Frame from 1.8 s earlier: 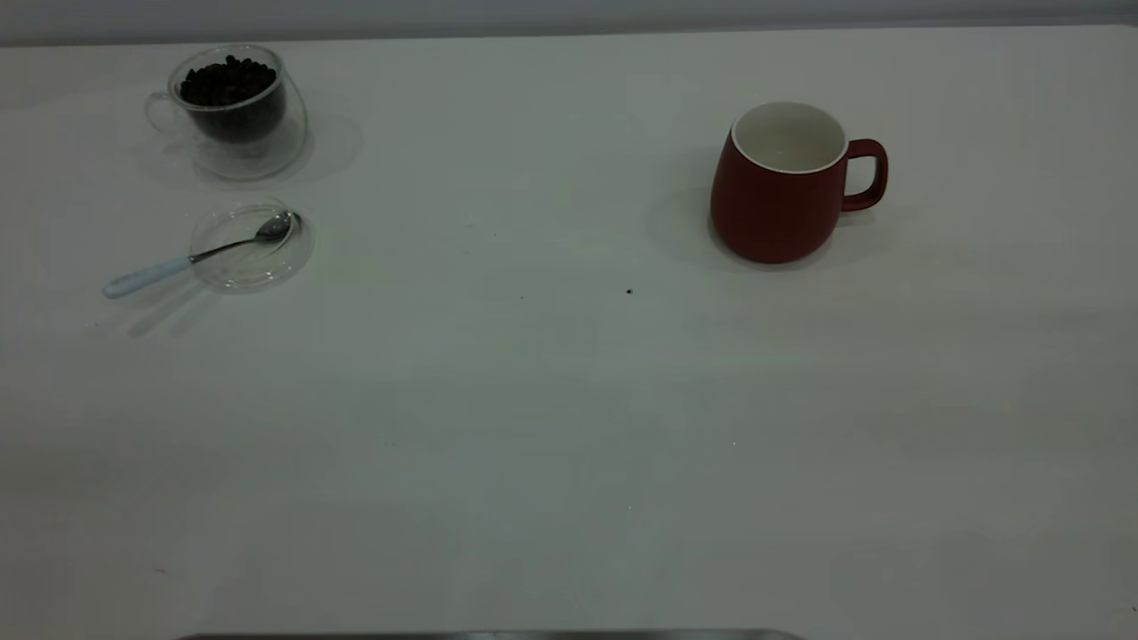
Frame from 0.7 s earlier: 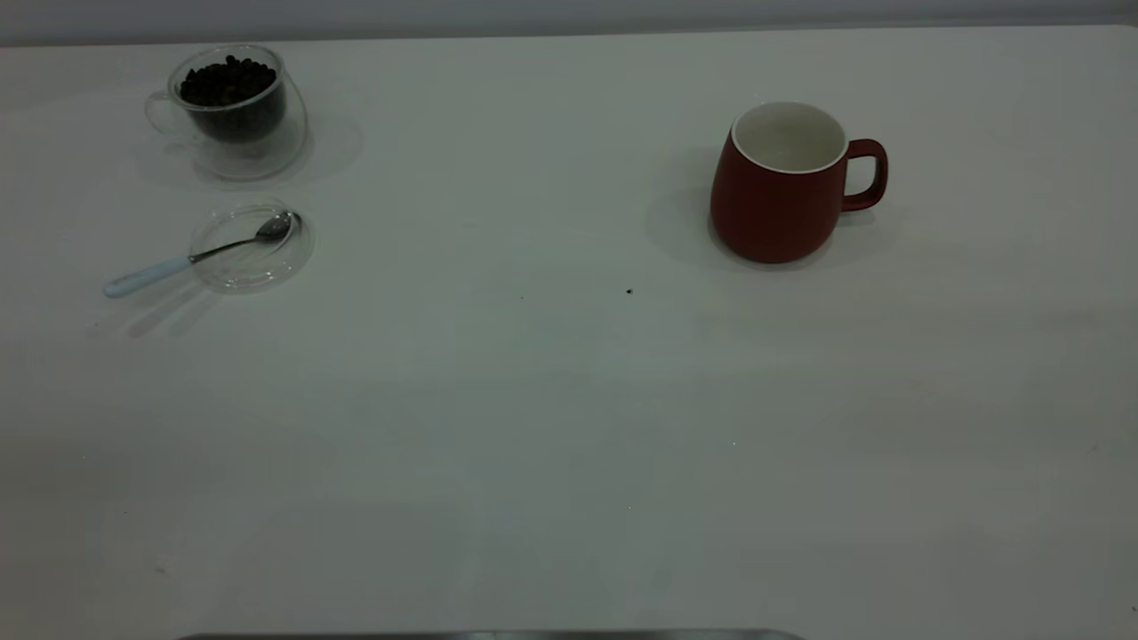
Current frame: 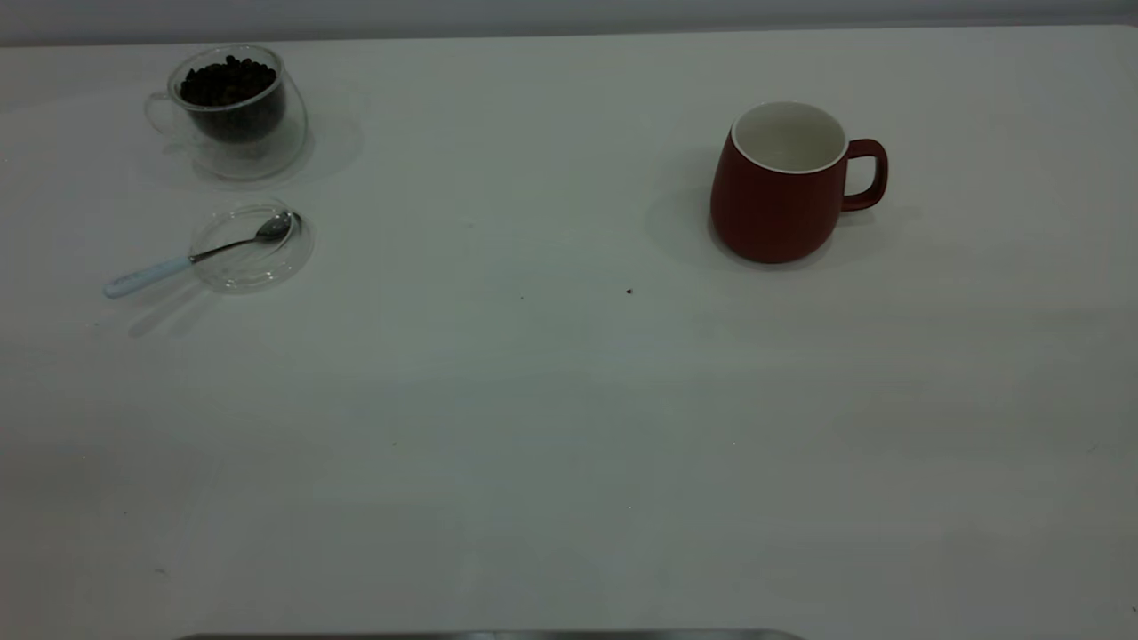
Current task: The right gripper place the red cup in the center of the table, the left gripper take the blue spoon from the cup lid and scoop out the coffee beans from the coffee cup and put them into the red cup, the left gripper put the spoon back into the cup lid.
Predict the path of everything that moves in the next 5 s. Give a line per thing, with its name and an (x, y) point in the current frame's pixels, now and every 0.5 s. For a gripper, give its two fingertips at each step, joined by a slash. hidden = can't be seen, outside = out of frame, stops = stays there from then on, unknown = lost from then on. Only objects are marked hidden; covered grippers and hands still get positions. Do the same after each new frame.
red cup: (788, 181) (788, 181) (788, 181) (788, 181) (788, 181) (788, 181) (771, 181) (723, 181) (658, 181) (609, 173) (601, 171)
robot's right gripper: outside outside outside outside (1079, 74)/outside (958, 109)/(1028, 115) (859, 164)/(920, 176) (775, 179)/(835, 188) (665, 195)/(726, 197) (569, 169)/(631, 171) (573, 192)/(633, 192)

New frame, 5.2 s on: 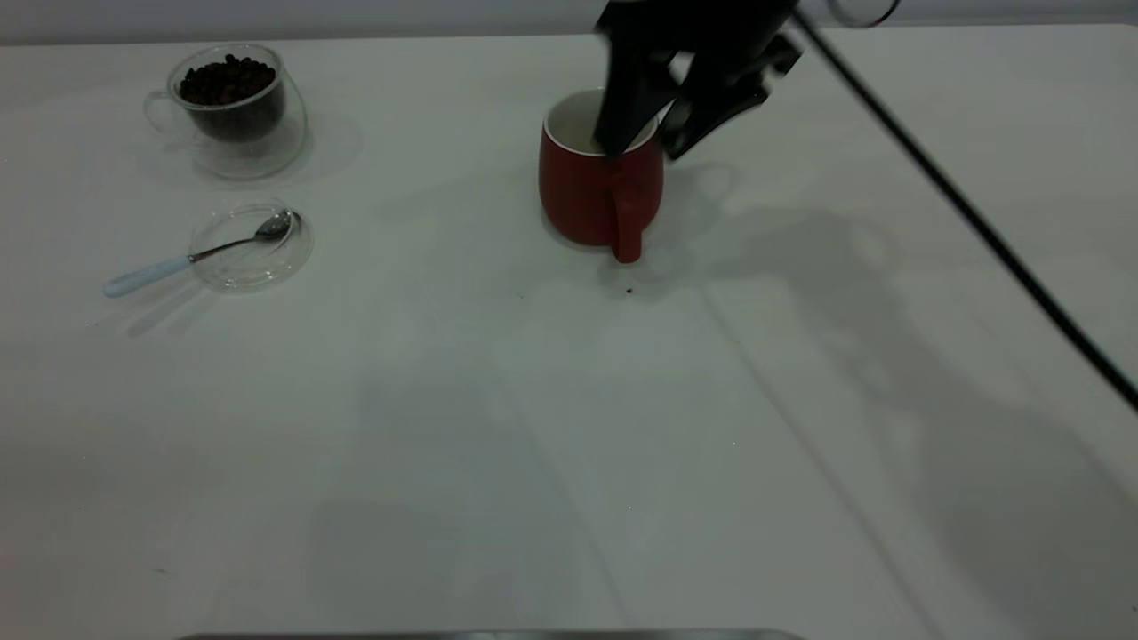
red cup: (601, 171) (597, 171) (583, 174) (561, 181) stops
robot's right gripper: (607, 148)/(666, 152) (704, 119)/(761, 125) (649, 141)/(705, 146) (642, 135)/(697, 136) outside outside outside outside outside outside outside

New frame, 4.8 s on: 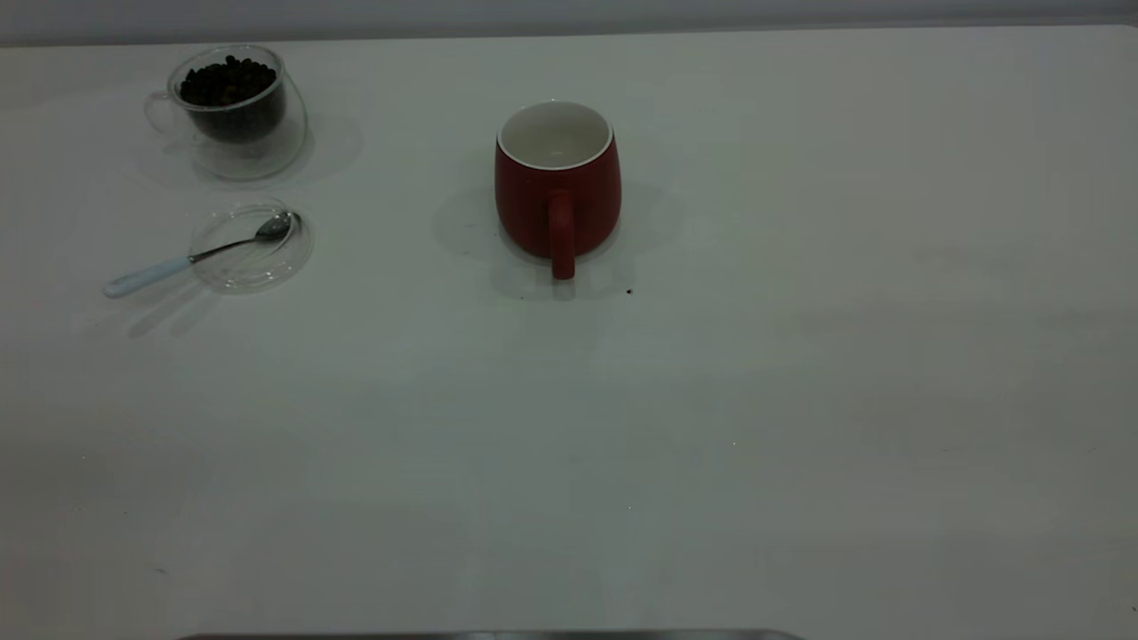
robot's left gripper: outside outside outside outside outside outside outside outside outside/(10, 268) outside/(9, 261) (83, 321)/(93, 271)

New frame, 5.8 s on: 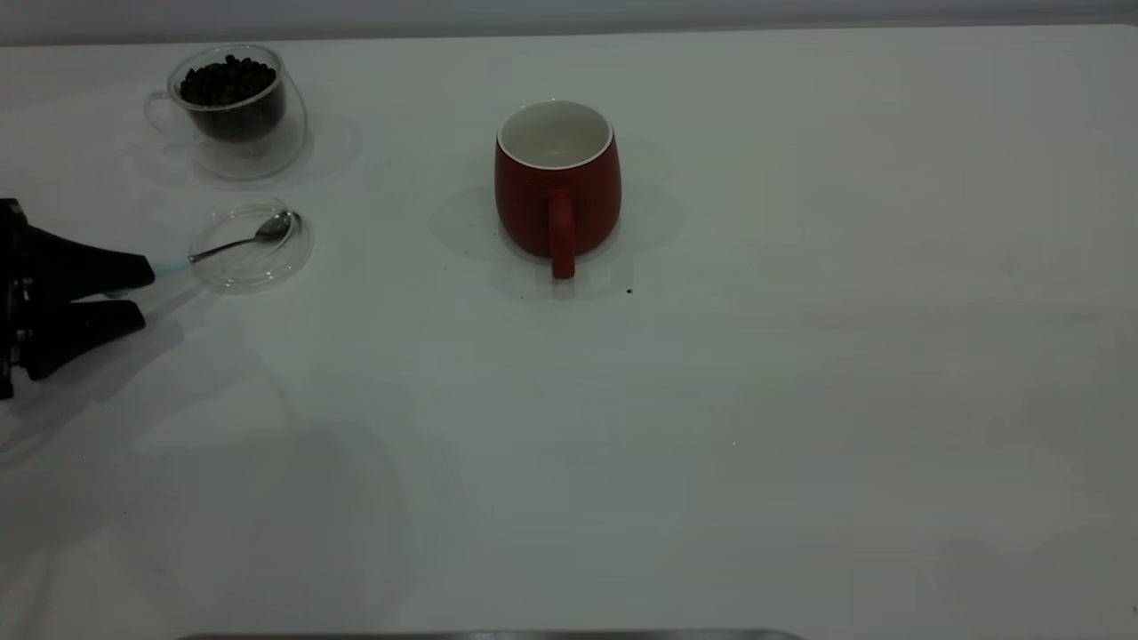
blue-handled spoon: (203, 254) (199, 245) (199, 243) (198, 234) (200, 239) (201, 240) (210, 235) (221, 229) stops
clear glass lid: (251, 247) (254, 244) (255, 243) (258, 242) (258, 242) (258, 242) (267, 238) (278, 234) stops
robot's left gripper: (135, 318)/(143, 272) (125, 292)/(132, 246) (125, 291)/(132, 249) (115, 262)/(119, 219) (122, 279)/(128, 236) (3, 277)/(7, 232) (70, 267)/(78, 227) (99, 267)/(115, 231) (124, 284)/(138, 247) (137, 252)/(149, 215) (139, 249)/(149, 215)

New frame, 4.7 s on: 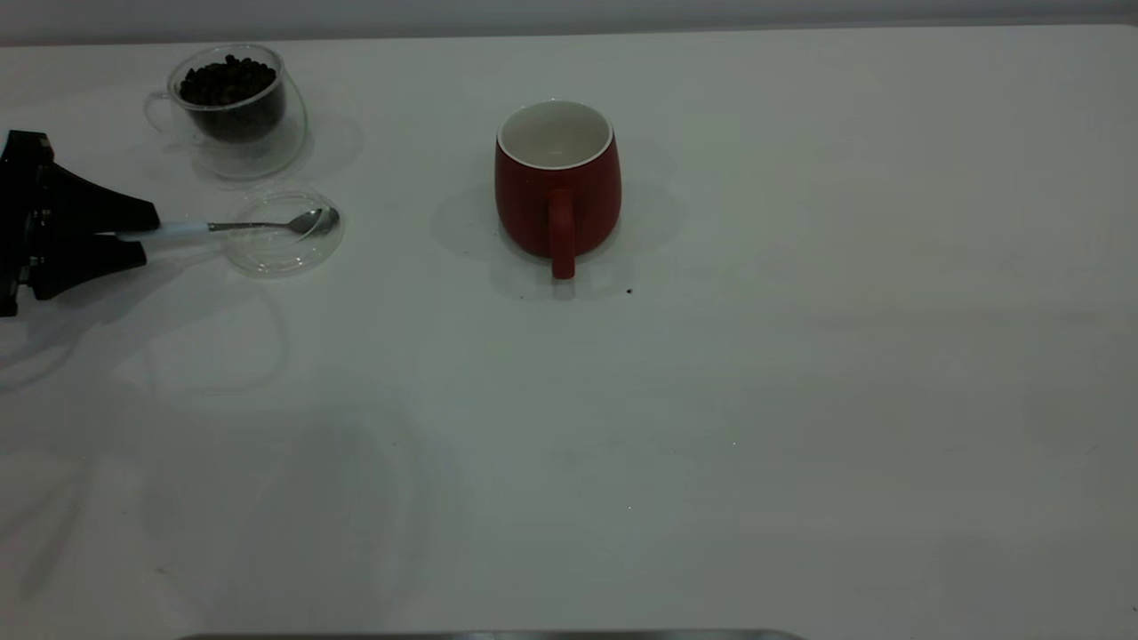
blue-handled spoon: (226, 228) (220, 216) (215, 204) (191, 167) (160, 122) (146, 103) (138, 89) (152, 91) (151, 85) (137, 68) (144, 65)
spoonful of coffee beans: (231, 82) (231, 82) (231, 82) (231, 82) (231, 82) (231, 82) (232, 82) (236, 82) (233, 76) (227, 60) (239, 56)
robot's left gripper: (138, 251)/(150, 214) (140, 244)/(148, 221) (142, 225)/(146, 212) (113, 200)/(117, 188) outside (18, 44)/(21, 31) (52, 92)/(55, 79) (82, 103)/(84, 91) (81, 90)/(82, 77) (46, 78)/(45, 64) (52, 61)/(48, 45)

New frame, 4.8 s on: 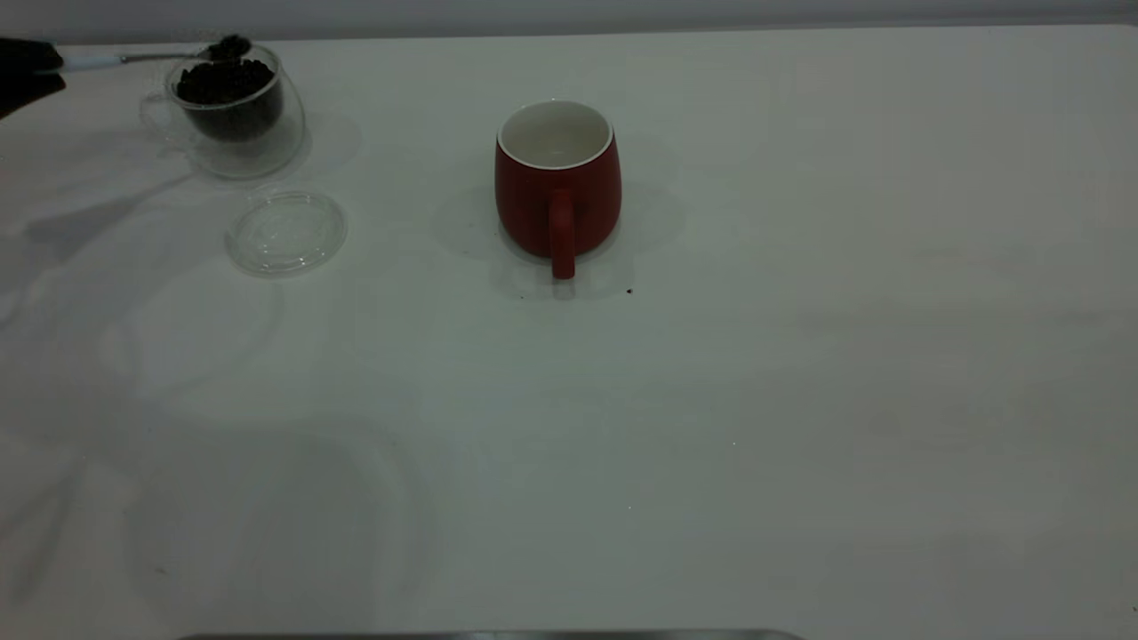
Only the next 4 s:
blue-handled spoon: (137, 59) (155, 75) (203, 79) (274, 75) (358, 80) (441, 85) (477, 82) (480, 74) (472, 93)
spoonful of coffee beans: (229, 48) (253, 69) (301, 78) (369, 76) (450, 85) (531, 94) (565, 90) (562, 82) hidden
robot's left gripper: (50, 72)/(48, 57) (67, 90)/(64, 75) (76, 91)/(73, 76) (178, 78)/(176, 63) (300, 84)/(301, 69) (377, 96)/(380, 83) (397, 79)/(401, 67) (402, 69)/(405, 57) (378, 99)/(381, 88)

